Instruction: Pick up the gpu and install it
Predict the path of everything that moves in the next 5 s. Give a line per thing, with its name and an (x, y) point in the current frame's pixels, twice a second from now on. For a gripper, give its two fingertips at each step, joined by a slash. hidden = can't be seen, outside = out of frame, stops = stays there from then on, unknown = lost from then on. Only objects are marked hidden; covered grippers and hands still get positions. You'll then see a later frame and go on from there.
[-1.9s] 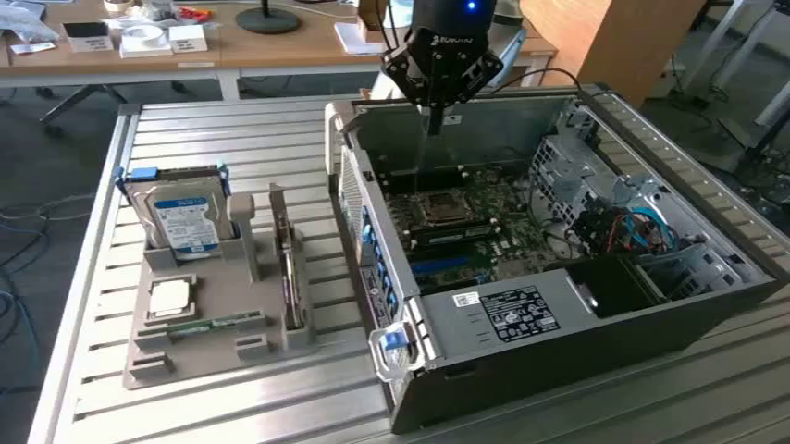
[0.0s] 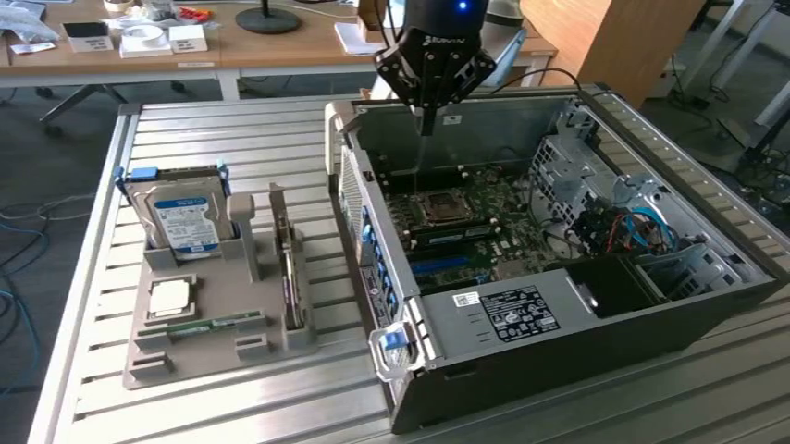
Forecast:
gripper: (423, 130)/(423, 130) (421, 130)/(420, 130) (418, 130)/(417, 130) (415, 131)/(415, 131) (413, 131)/(412, 131) (410, 131)/(409, 131) (405, 131)/(405, 132) (398, 132)/(398, 132) (392, 133)/(391, 133) (385, 134)/(385, 134) (379, 134)/(379, 134)

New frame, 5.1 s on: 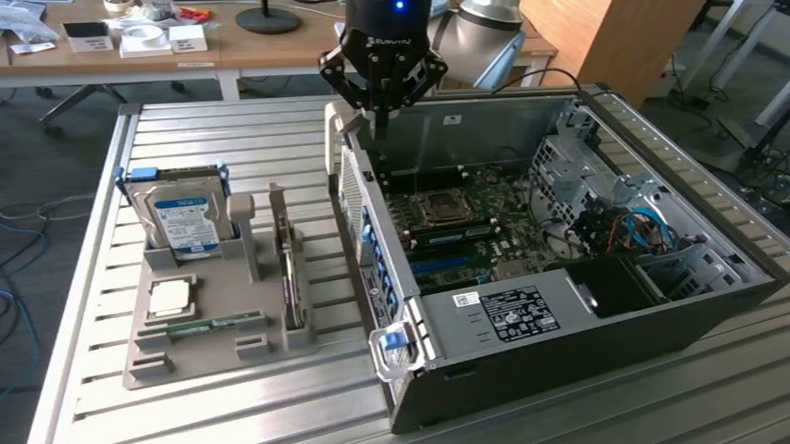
gripper: (378, 134)/(378, 134) (373, 135)/(372, 135) (369, 135)/(368, 135) (365, 135)/(364, 135) (362, 136)/(361, 136) (358, 136)/(357, 136) (354, 137)/(353, 137) stops

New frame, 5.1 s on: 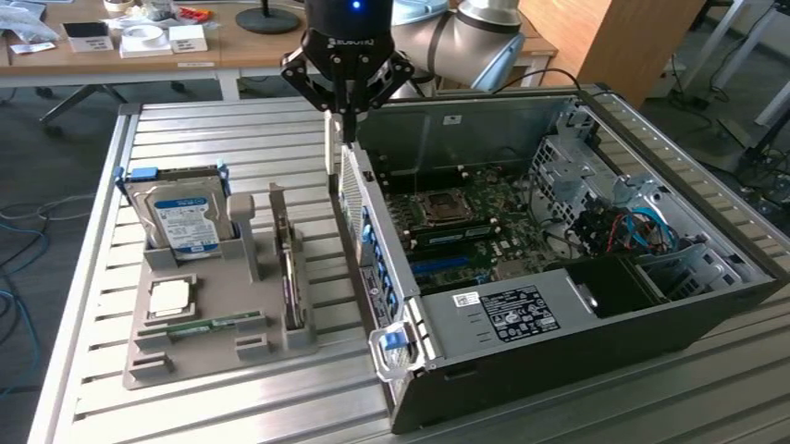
gripper: (348, 137)/(347, 137) (337, 138)/(337, 138) (325, 139)/(325, 139) (315, 140)/(315, 140) (307, 141)/(306, 141) (299, 142)/(298, 142) (290, 143)/(290, 143) stops

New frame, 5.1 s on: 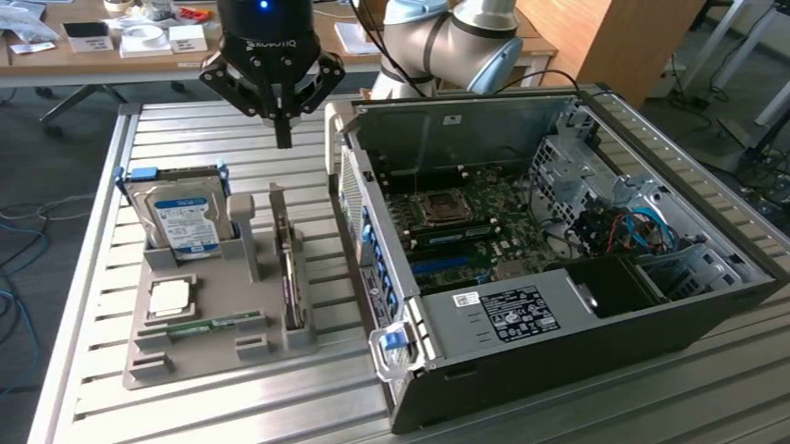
gripper: (284, 144)/(283, 144) (284, 144)/(283, 144) (283, 150)/(283, 150) (282, 158)/(282, 158) (281, 164)/(281, 164) (279, 168)/(279, 168) (278, 170)/(277, 170) (278, 170)/(277, 170) (277, 170)/(277, 170) (273, 173)/(273, 173) (267, 176)/(266, 176)

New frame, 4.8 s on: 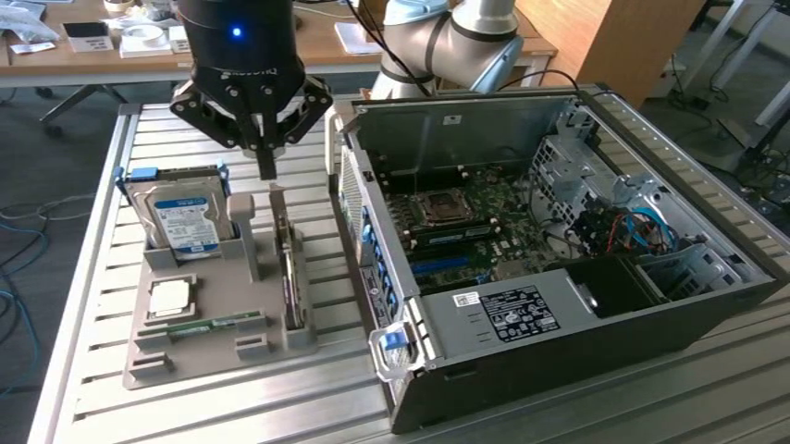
gripper: (269, 174)/(268, 174) (265, 180)/(264, 180) (265, 189)/(264, 189) (265, 190)/(264, 190) (265, 190)/(264, 190) (265, 190)/(264, 190) (275, 189)/(254, 191) (282, 188)/(247, 191) (285, 187)/(244, 191) (285, 189)/(244, 192) (286, 194)/(245, 197)

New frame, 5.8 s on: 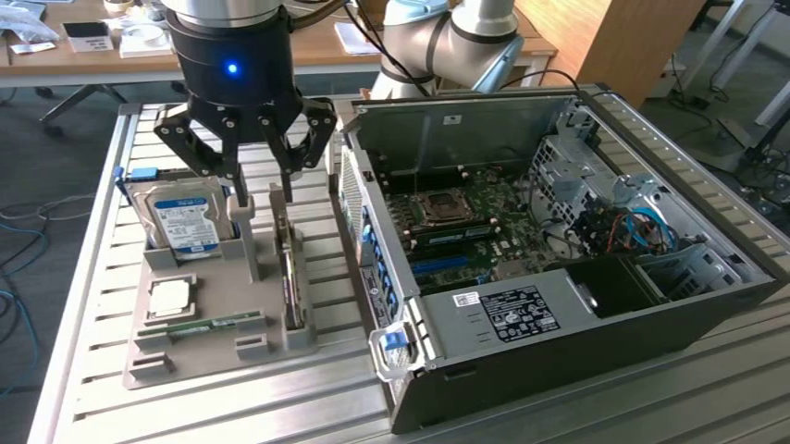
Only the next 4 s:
gripper: (286, 197)/(246, 201) (286, 197)/(246, 201) (286, 197)/(246, 201) (287, 201)/(247, 205) (287, 207)/(248, 210) (288, 208)/(248, 212) stops

